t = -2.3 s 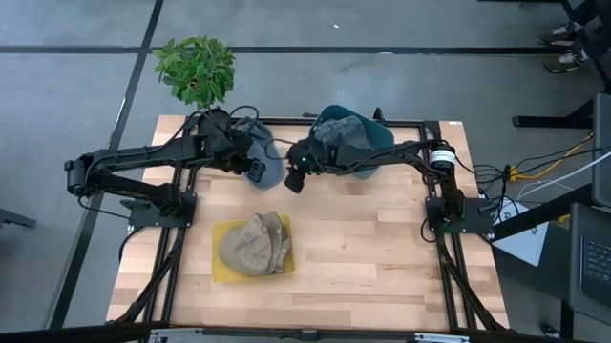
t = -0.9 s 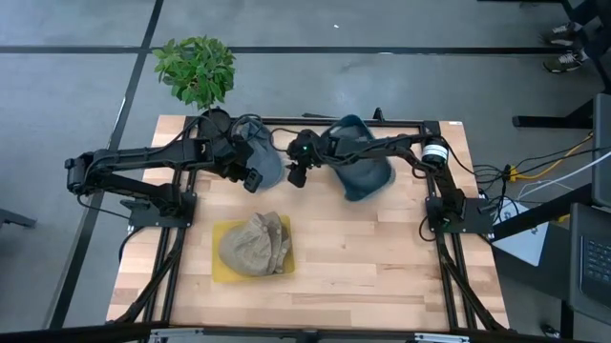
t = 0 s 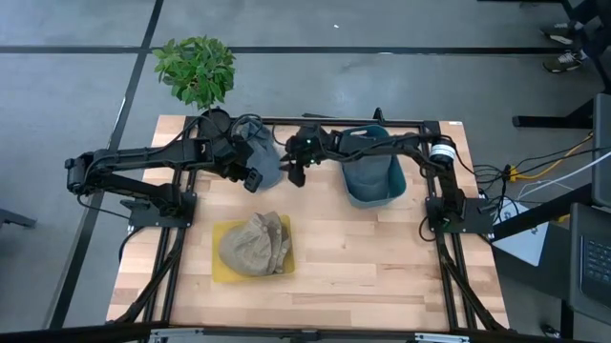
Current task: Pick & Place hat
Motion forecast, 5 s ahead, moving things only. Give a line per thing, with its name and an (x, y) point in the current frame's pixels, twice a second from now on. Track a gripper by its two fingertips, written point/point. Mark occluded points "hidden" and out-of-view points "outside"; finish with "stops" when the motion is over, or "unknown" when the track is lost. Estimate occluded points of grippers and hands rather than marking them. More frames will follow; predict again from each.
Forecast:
blue denim cap: (256, 152) (256, 152) (255, 153) (259, 160) (274, 146) (290, 124) (297, 121) (305, 118) (308, 121) stops
robot's left gripper: (255, 175)/(262, 180) (255, 176)/(262, 180) (256, 178)/(263, 183) (256, 179)/(262, 185) (256, 172)/(260, 180) (251, 151)/(252, 160) (245, 125)/(246, 137) (261, 126)/(261, 139) (279, 142)/(282, 159) (292, 130)/(297, 149) (295, 125)/(299, 135)
robot's right gripper: (279, 169)/(281, 162) (276, 159)/(280, 153) (279, 163)/(284, 158) (281, 163)/(281, 163) (305, 140)/(305, 139) (332, 95)/(333, 93) (368, 83)/(369, 82) (342, 85)/(343, 83) (338, 101)/(338, 99) (334, 104)/(334, 103) (332, 107)/(333, 105)

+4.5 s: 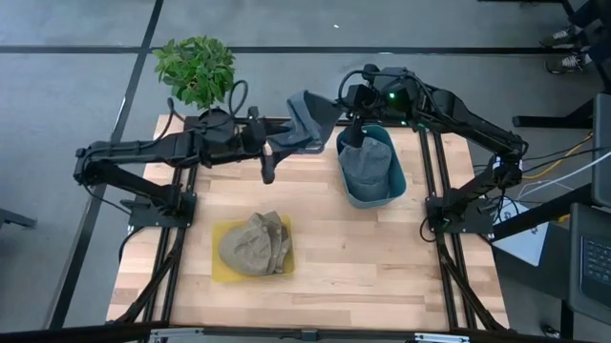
blue denim cap: (306, 123) (305, 124) (287, 117) (278, 128) (274, 143) (276, 142) (286, 141) (298, 141) (307, 142) (303, 150) (301, 155)
robot's left gripper: (292, 130)/(297, 149) (295, 125)/(299, 135) (262, 97)/(262, 98) (259, 104)/(259, 104) (280, 122)/(280, 123) (283, 124)/(283, 124) (283, 126)/(284, 127) (281, 135)/(284, 141) (262, 143)/(263, 155) (273, 145)/(272, 158) (283, 143)/(282, 156)
robot's right gripper: (334, 104)/(334, 103) (332, 107)/(333, 105) (331, 114)/(332, 111) (323, 127)/(325, 115) (300, 133)/(303, 115) (288, 135)/(295, 119) (294, 128)/(295, 125) (304, 123)/(304, 123) (303, 128)/(303, 128) (299, 129)/(299, 129) (298, 131)/(298, 130)

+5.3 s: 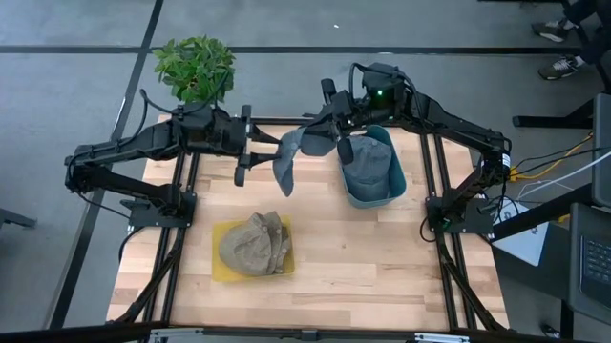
blue denim cap: (301, 155) (305, 167) (305, 165) (307, 166) (307, 165) (298, 155) (284, 137) (282, 114) (287, 112) (291, 108) (297, 101)
robot's left gripper: (281, 143)/(280, 156) (276, 143)/(275, 157) (287, 155)/(284, 168) (299, 158)/(294, 171) (299, 160)/(299, 161) (286, 148)/(286, 149) (274, 127)/(274, 127) (275, 106)/(275, 106) (279, 108)/(280, 108) (279, 100)/(279, 100) (286, 90)/(286, 90)
robot's right gripper: (298, 131)/(298, 131) (301, 140)/(301, 140) (301, 140)/(301, 140) (301, 140)/(301, 140) (301, 141)/(301, 141) (304, 132)/(304, 126) (305, 121)/(308, 107) (299, 121)/(306, 110) (300, 114)/(309, 104) (307, 92)/(322, 81) (294, 109)/(306, 93)

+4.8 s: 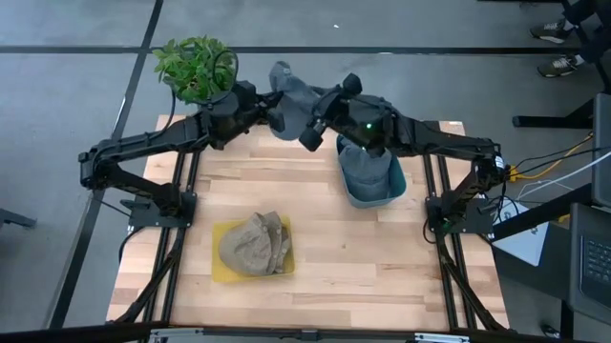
blue denim cap: (294, 102) (296, 102) (289, 103) (290, 105) (306, 114) (339, 135) (363, 152) (372, 162) (371, 166) stops
robot's left gripper: (281, 93)/(282, 93) (290, 93)/(290, 94) (294, 98)/(294, 98) (292, 99)/(292, 100) (273, 111)/(277, 117) (265, 116)/(269, 124) (264, 119)/(268, 127) (263, 123)/(267, 131) (263, 123)/(267, 131) (261, 128)/(265, 136) (261, 128)/(265, 136)
robot's right gripper: (299, 101)/(312, 85) (296, 106)/(308, 92) (289, 103)/(299, 90) (295, 97)/(295, 97) (312, 102)/(312, 102) (350, 126)/(350, 126) (378, 141)/(378, 141) (393, 151)/(393, 151) (378, 165)/(378, 164) (386, 168)/(386, 168) (386, 163)/(388, 161)

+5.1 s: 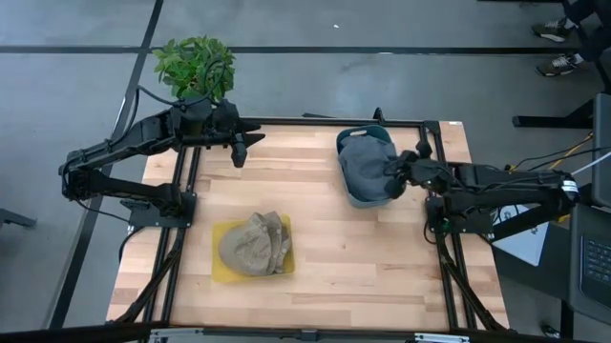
robot's left gripper: (261, 128)/(265, 136) (261, 128)/(265, 136) (263, 126)/(266, 134) (257, 145)/(258, 154) (250, 154)/(250, 162) (241, 154)/(241, 162) (239, 160)/(237, 168) (241, 164)/(241, 171) (244, 176)/(245, 183) stops
robot's right gripper: (385, 161)/(388, 158) (378, 145)/(387, 135) (374, 144)/(382, 135) (368, 184)/(368, 171) (379, 193)/(378, 180) (385, 209)/(382, 196) stops

